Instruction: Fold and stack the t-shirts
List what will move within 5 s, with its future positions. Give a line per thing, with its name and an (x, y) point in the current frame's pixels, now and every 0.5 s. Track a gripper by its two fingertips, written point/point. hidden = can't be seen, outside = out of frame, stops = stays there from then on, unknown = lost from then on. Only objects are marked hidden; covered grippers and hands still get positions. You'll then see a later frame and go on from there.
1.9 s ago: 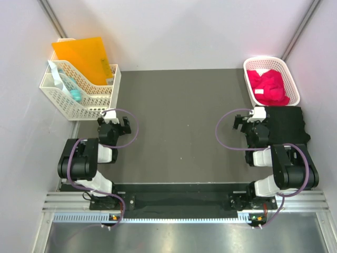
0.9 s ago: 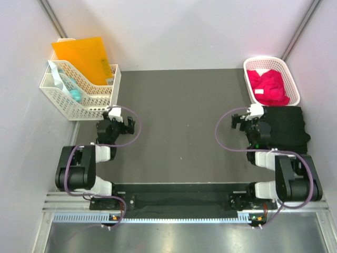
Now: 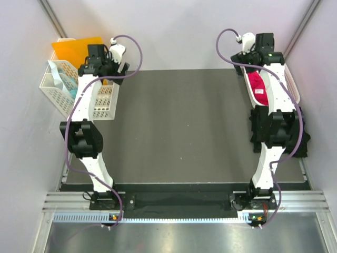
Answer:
red t-shirt: (269, 87) (269, 87) (269, 87) (269, 87) (269, 87) (268, 88) (268, 89) (271, 86) (262, 73) (249, 56) (241, 53)
robot's left gripper: (108, 71)/(124, 79) (124, 58)/(137, 67) (136, 67)/(148, 76) (138, 69)/(149, 79) (136, 71)/(148, 81) (137, 71)/(149, 81) (138, 71)/(149, 82) (142, 80)/(149, 86) (145, 79)/(152, 85) (143, 80)/(150, 86) (143, 77)/(150, 82)
robot's right gripper: (238, 73)/(254, 65) (249, 69)/(267, 63) (255, 79)/(273, 74) (266, 87)/(284, 84) (256, 89)/(271, 86) (257, 92)/(263, 91) (260, 91)/(260, 91) (273, 67)/(273, 67) (267, 28)/(267, 28) outside outside

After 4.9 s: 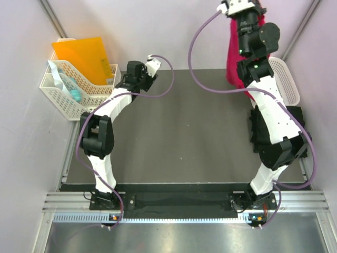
red t-shirt: (246, 53) (195, 58) (188, 93) (190, 103) stops
robot's left gripper: (143, 77)/(150, 83) (143, 79)/(150, 84) (138, 81)/(146, 86) (139, 85)/(148, 94) (139, 99)/(146, 109) (141, 101)/(147, 111) (140, 103)/(144, 111) (142, 102)/(146, 110) (143, 105)/(148, 113) (144, 107)/(149, 116) (145, 108)/(148, 115)
robot's right gripper: outside outside (222, 54)/(222, 54) (225, 82)/(232, 72) (248, 68)/(258, 60) (221, 86)/(230, 74) (209, 102)/(215, 91) (206, 115)/(209, 106) (209, 124)/(212, 114) (211, 123)/(214, 114) (212, 122)/(216, 113)

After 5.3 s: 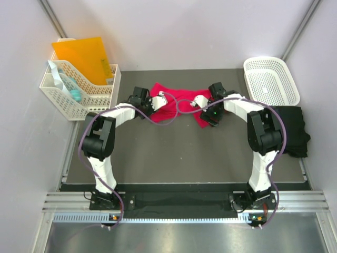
red t-shirt: (190, 104) (190, 104) (191, 104) (193, 103) (194, 99) (192, 94) (189, 86) (188, 79) (188, 77) (189, 87) (193, 94)
robot's left gripper: (145, 110)/(148, 114) (147, 114)/(147, 114) (147, 109)/(147, 109) (147, 95)/(147, 95) (143, 89)/(143, 89) (137, 77)/(137, 77) (132, 58)/(132, 58) (129, 43)/(129, 43) (130, 39)/(130, 39) (130, 50)/(133, 57) (129, 71)/(133, 80)
robot's right gripper: (212, 125)/(216, 117) (214, 121)/(215, 120) (216, 101)/(216, 101) (221, 76)/(221, 76) (224, 66)/(224, 66) (230, 55)/(230, 55) (236, 45)/(236, 45) (249, 30)/(249, 30) (249, 32)/(249, 32) (245, 49)/(254, 41) (241, 67)/(250, 54)

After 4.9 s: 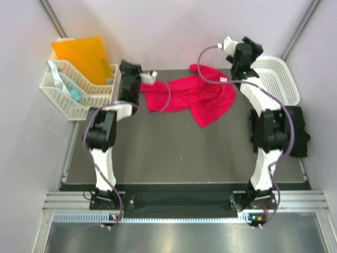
red t-shirt: (194, 95) (191, 93) (191, 93) (191, 93) (191, 93) (191, 92) (190, 91) (190, 89) stops
robot's left gripper: (124, 60)/(128, 69) (146, 95)/(149, 104) (149, 111)/(151, 118) (147, 107)/(150, 113) (144, 100)/(147, 106) (139, 96)/(143, 101) (138, 97)/(143, 102) (144, 101)/(147, 107) (158, 106)/(160, 111) (155, 107)/(157, 111) (154, 106)/(154, 106)
robot's right gripper: (248, 58)/(259, 47) (214, 102)/(217, 91) (208, 117)/(209, 107) (208, 125)/(209, 116) (205, 129)/(206, 120) (202, 127)/(203, 123) (206, 120)/(206, 120) (222, 85)/(222, 85) (234, 64)/(234, 64) (237, 62)/(237, 62) (237, 62)/(237, 62)

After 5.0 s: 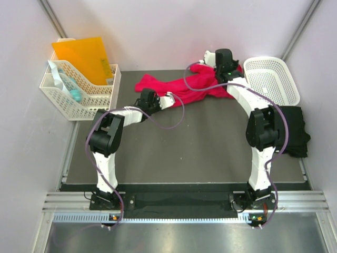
red t-shirt: (190, 86) (190, 88) (189, 94) (188, 95) (187, 96) stops
robot's left gripper: (154, 105)/(154, 105) (143, 84)/(143, 84) (148, 104)/(148, 104) (145, 91)/(147, 96) (143, 88)/(145, 93) (149, 95)/(151, 102) (151, 105)/(152, 111) (151, 103)/(152, 108) (150, 104)/(150, 104) (147, 97)/(147, 97) (133, 100)/(133, 100)
robot's right gripper: (237, 62)/(237, 62) (242, 66)/(242, 66) (248, 57)/(248, 57) (246, 61)/(246, 61) (243, 64)/(243, 64) (242, 65)/(242, 65) (242, 65)/(242, 65) (241, 66)/(241, 66) (241, 65)/(241, 65) (241, 65)/(241, 65) (240, 69)/(240, 69)

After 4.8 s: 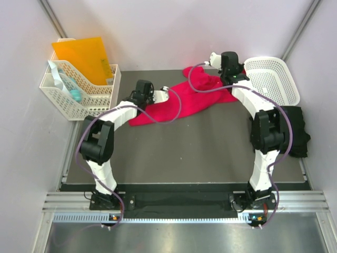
red t-shirt: (186, 97) (186, 99) (185, 100) (185, 102) stops
robot's left gripper: (141, 97)/(141, 97) (133, 113)/(133, 113) (136, 126)/(136, 126) (130, 131)/(130, 135) (131, 125)/(131, 130) (133, 132)/(133, 135) (130, 134)/(130, 137) (129, 141)/(129, 143) (131, 128)/(131, 130) (131, 131)/(131, 134) (130, 135)/(131, 137)
robot's right gripper: (241, 66)/(241, 66) (237, 77)/(237, 77) (236, 93)/(236, 93) (239, 102)/(239, 102) (239, 101)/(239, 101) (239, 100)/(239, 100) (238, 98)/(238, 98) (237, 97)/(237, 97) stops

